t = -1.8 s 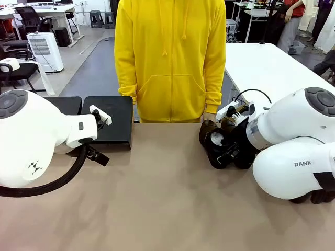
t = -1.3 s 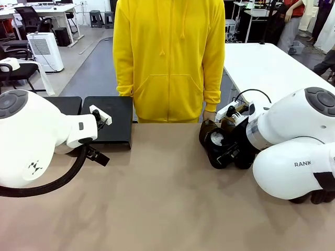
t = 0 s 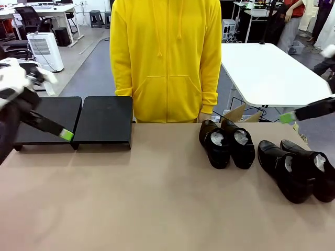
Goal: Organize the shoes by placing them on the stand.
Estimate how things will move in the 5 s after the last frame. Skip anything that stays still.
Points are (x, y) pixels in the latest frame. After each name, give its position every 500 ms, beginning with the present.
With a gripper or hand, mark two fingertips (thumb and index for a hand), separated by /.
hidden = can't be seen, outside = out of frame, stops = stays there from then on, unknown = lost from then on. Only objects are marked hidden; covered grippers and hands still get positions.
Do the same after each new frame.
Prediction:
black leather shoe: (286, 172) (286, 172) (286, 172) (285, 168) (256, 122) (203, 86) (179, 81) (178, 79) (178, 77) stops
brown wooden shoe brush: hidden hidden hidden hidden hidden hidden (139, 104) (145, 95) (155, 80) (165, 66) (171, 60)
hand on the left: outside outside outside outside outside outside (142, 99)/(141, 108) (148, 90)/(149, 97) (157, 75)/(161, 78) (167, 59)/(173, 60) (172, 54)/(181, 53)
hand on the right: (198, 124)/(202, 131) (229, 118)/(236, 122) (258, 134)/(278, 136) (269, 155)/(301, 156) (247, 110)/(254, 123) (201, 74)/(196, 93) (181, 68)/(179, 90) (185, 66)/(180, 89) (188, 64)/(181, 86) (191, 63)/(182, 82) (192, 62)/(183, 82)
robot's left gripper: (68, 137)/(52, 128) (39, 121)/(24, 116) (39, 122)/(24, 119) (37, 121)/(22, 118) stops
robot's right gripper: (296, 114)/(281, 118) (333, 119)/(324, 122) outside outside outside outside/(328, 121) (308, 102)/(285, 109) (303, 101)/(280, 109) (281, 107)/(256, 111) (255, 117)/(230, 122) (242, 125)/(222, 128)

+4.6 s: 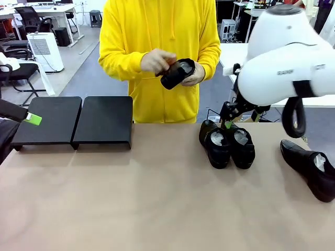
black leather shoe: (215, 144) (215, 144) (215, 144) (215, 144) (215, 144) (215, 144) (215, 144) (215, 144) (215, 144) (214, 142) (212, 133)
black leather shoe: (177, 74) (177, 75) (184, 73) (178, 72) (180, 79) (181, 85) (181, 91) (179, 94) (177, 97) (180, 96) (176, 86)
brown wooden shoe brush: (167, 63) (172, 60) (169, 64) (166, 59) (162, 65) (165, 74) (171, 84) (169, 88) (166, 92) (176, 89) (157, 82)
hand on the left: (169, 56)/(176, 56) (173, 54)/(182, 52) (169, 57)/(177, 56) (165, 55)/(172, 53) (164, 58)/(168, 63) (168, 67)/(173, 74) (173, 77)/(180, 84) (171, 81)/(177, 89) (166, 85)/(173, 94) (177, 82)/(185, 89) (164, 76)/(162, 85)
hand on the right: (192, 62)/(183, 82) (192, 62)/(183, 82) (198, 64)/(188, 83) (192, 63)/(183, 79) (187, 69)/(186, 83) (185, 73)/(186, 87) (184, 76)/(185, 90) (183, 77)/(186, 92) (182, 79)/(188, 94) (185, 78)/(188, 94) (184, 72)/(188, 88)
robot's right gripper: (251, 120)/(227, 125) (241, 126)/(223, 128) (238, 127)/(222, 128) (233, 137)/(217, 137) (229, 140)/(213, 138) (230, 140)/(215, 140) (227, 143)/(212, 144) (227, 144)/(216, 145) (226, 146)/(225, 146) (224, 141)/(223, 141) (225, 135)/(224, 134)

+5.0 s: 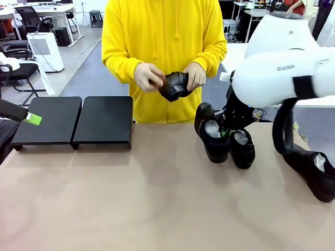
black leather shoe: (212, 133) (212, 137) (180, 154) (159, 185) (155, 192) stops
black leather shoe: (176, 86) (177, 72) (183, 64) (196, 62) (211, 66) (214, 67) (216, 68) (218, 68) (216, 68) (218, 66) (219, 61)
brown wooden shoe brush: (157, 82) (160, 66) (170, 55) (186, 49) (192, 52) (199, 53) (199, 59) (194, 64) (195, 59) (198, 55) (197, 55)
hand on the left: (164, 76)/(162, 85) (160, 58)/(158, 63) (170, 48)/(176, 48) (182, 42)/(190, 39) (189, 45)/(199, 43) (198, 45)/(207, 43) (200, 50)/(210, 49) (196, 57)/(206, 58) (197, 53)/(206, 52) (199, 49)/(208, 47) (201, 48)/(202, 54)
hand on the right: (184, 72)/(188, 88) (189, 57)/(183, 81) (196, 47)/(186, 78) (204, 47)/(186, 74) (209, 49)/(189, 70) (216, 52)/(200, 77) (221, 54)/(213, 82) (222, 55)/(219, 82) (218, 56)/(213, 84) (218, 53)/(210, 81) (217, 49)/(207, 72)
robot's left gripper: (37, 121)/(22, 118) (37, 121)/(22, 118) (37, 121)/(22, 118) (37, 121)/(21, 118) (37, 121)/(21, 118) (37, 121)/(21, 118) (37, 121)/(21, 118) (37, 121)/(21, 118) (51, 129)/(35, 124) (99, 146)/(74, 142) (113, 158)/(87, 150)
robot's right gripper: (225, 135)/(224, 134) (223, 138)/(223, 138) (193, 155)/(192, 155) (167, 194)/(166, 193) (168, 199)/(162, 198) (175, 194)/(156, 191) (181, 193)/(153, 189) (181, 194)/(153, 190) (194, 185)/(165, 180) (243, 164)/(215, 149) (254, 163)/(227, 145)

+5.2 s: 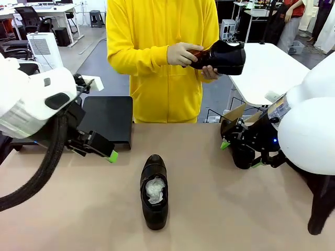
black leather shoe: (154, 192) (154, 192) (154, 192) (154, 192) (154, 192) (154, 192) (155, 192) (156, 192) (156, 195) (123, 167) (72, 124)
black leather shoe: (219, 58) (224, 52) (229, 60) (220, 64) (214, 67) (212, 68) (213, 67) (217, 62) (219, 64) (211, 74) (207, 82)
brown wooden shoe brush: (196, 55) (205, 55) (197, 59) (206, 53) (210, 51) (213, 50) (212, 53) (207, 59) (199, 62) (170, 70) (155, 77)
hand on the left: (203, 48)/(197, 60) (212, 52)/(207, 64) (203, 52)/(197, 64) (209, 45)/(215, 46) (213, 42)/(223, 39) (215, 42)/(225, 39) (214, 45)/(223, 43) (210, 52)/(216, 55) (201, 54)/(206, 60) (171, 62)/(174, 71) (155, 69)/(158, 80)
hand on the right: (216, 48)/(205, 68) (215, 48)/(204, 68) (220, 50)/(209, 70) (220, 50)/(213, 79) (220, 50)/(214, 84) (220, 51)/(211, 85) (218, 51)/(208, 84) (214, 52)/(203, 78) (212, 54)/(202, 75) (209, 58)/(198, 80) (206, 65)/(198, 84)
robot's left gripper: (114, 158)/(87, 151) (171, 207)/(137, 204) (187, 197)/(155, 197) (195, 189)/(164, 189) (194, 183)/(166, 185) (190, 187)/(162, 188) (185, 191)/(162, 192) (173, 192)/(164, 192) (168, 193)/(167, 193) (151, 177)/(150, 177) (76, 118)/(74, 117)

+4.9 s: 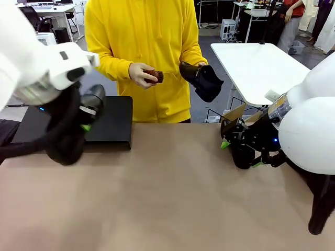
black leather shoe: (75, 125) (61, 117) (48, 111) (34, 107) (24, 107) (31, 113) stops
black leather shoe: (202, 81) (227, 88) (250, 107) (270, 143) (286, 173) stops
brown wooden shoe brush: (153, 77) (161, 79) (166, 82) (168, 84) (171, 86) (170, 86) (157, 85) (156, 86) (154, 87) (171, 87) (167, 88)
hand on the left: (154, 68)/(157, 79) (161, 71)/(164, 83) (167, 74)/(169, 86) (170, 77)/(170, 89) (173, 79)/(172, 92) (172, 79)/(172, 92) (158, 78)/(159, 90) (157, 79)/(158, 91) (155, 79)/(157, 92) (173, 80)/(172, 93) (170, 81)/(167, 94)
hand on the right: (202, 63)/(192, 83) (220, 74)/(223, 87) (238, 94)/(252, 102) (255, 128)/(278, 132) (270, 155)/(298, 155) (267, 140)/(288, 144) (195, 116)/(198, 119) (195, 117)/(199, 121) (196, 118)/(199, 123) (265, 111)/(280, 113) (273, 115)/(291, 117)
robot's left gripper: (86, 125)/(85, 125) (57, 115)/(56, 115) (57, 111)/(55, 110) (34, 101)/(32, 100) (33, 109)/(31, 109) (39, 116)/(37, 115) (40, 113)/(39, 113) (43, 115)/(37, 113) (46, 111)/(27, 106) (43, 106)/(18, 100) (46, 108)/(21, 103)

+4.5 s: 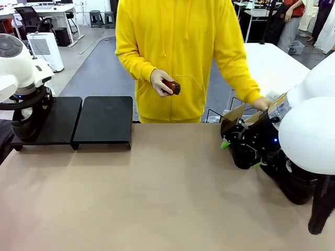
black leather shoe: (312, 170) hidden hidden hidden (212, 86) (193, 79) (190, 77) (187, 75) (184, 72) (181, 72) (179, 73)
brown wooden shoe brush: (171, 87) (167, 88) (164, 89) (162, 90) (154, 87) (150, 88) (155, 83) (162, 76) (169, 70) (173, 65) (175, 61)
hand on the left: (173, 80)/(172, 93) (170, 81)/(167, 94) (166, 83)/(162, 95) (164, 84)/(161, 96) (155, 81)/(155, 94) (151, 81)/(151, 93) (157, 76)/(155, 89) (165, 70)/(160, 82) (173, 64)/(166, 76) (177, 59)/(170, 71) (181, 54)/(173, 65)
hand on the right: (265, 111)/(280, 113) (273, 115)/(291, 117) (281, 118)/(302, 120) (276, 104)/(297, 107) (205, 70)/(209, 87) (189, 64)/(188, 85) (191, 63)/(187, 84) (194, 62)/(186, 84) (197, 61)/(185, 84) (196, 61)/(183, 84) (194, 61)/(181, 85)
robot's left gripper: (43, 106)/(18, 100) (46, 108)/(21, 103) (50, 90)/(23, 86) (51, 94)/(20, 93) (46, 95)/(15, 93) stops
robot's right gripper: (251, 163)/(224, 145) (251, 163)/(224, 145) (251, 163)/(224, 145) (252, 164)/(224, 146) (261, 146)/(231, 140) (253, 136)/(227, 136) (256, 137)/(230, 136) (245, 131)/(221, 130) (238, 137)/(216, 136) (235, 143)/(213, 143) (234, 148)/(216, 147)

